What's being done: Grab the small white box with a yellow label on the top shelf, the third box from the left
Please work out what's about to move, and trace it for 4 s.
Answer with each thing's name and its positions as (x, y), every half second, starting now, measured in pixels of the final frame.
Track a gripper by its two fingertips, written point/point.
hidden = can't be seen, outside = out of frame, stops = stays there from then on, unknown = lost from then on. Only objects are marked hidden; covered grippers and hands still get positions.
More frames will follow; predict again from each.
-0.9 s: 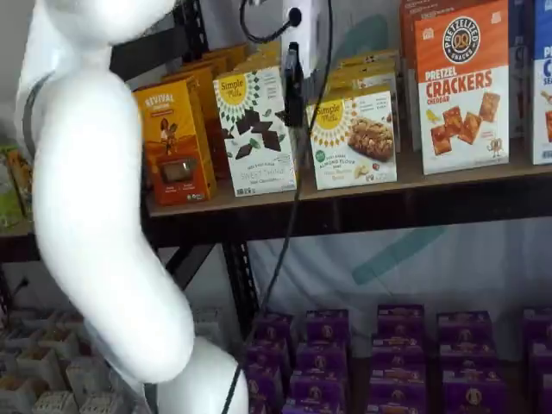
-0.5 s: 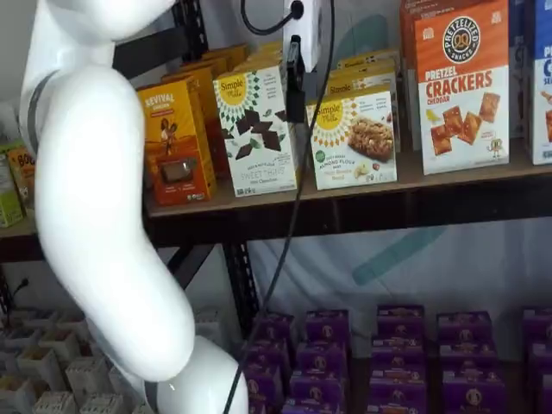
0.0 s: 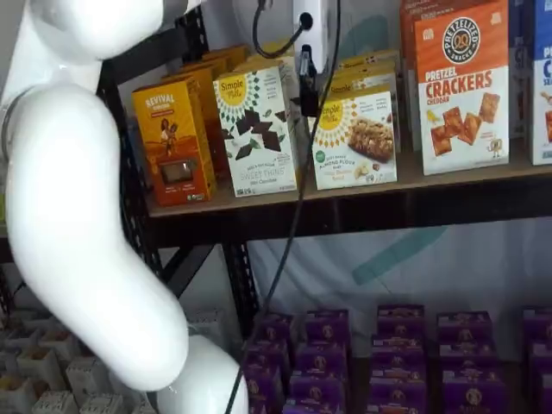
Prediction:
gripper: (312, 114)/(321, 79) (327, 119)/(334, 87) (335, 127)/(341, 99) (334, 136)/(340, 112) (336, 139)/(341, 118) (336, 138)/(341, 120) (338, 135)/(342, 122) stops

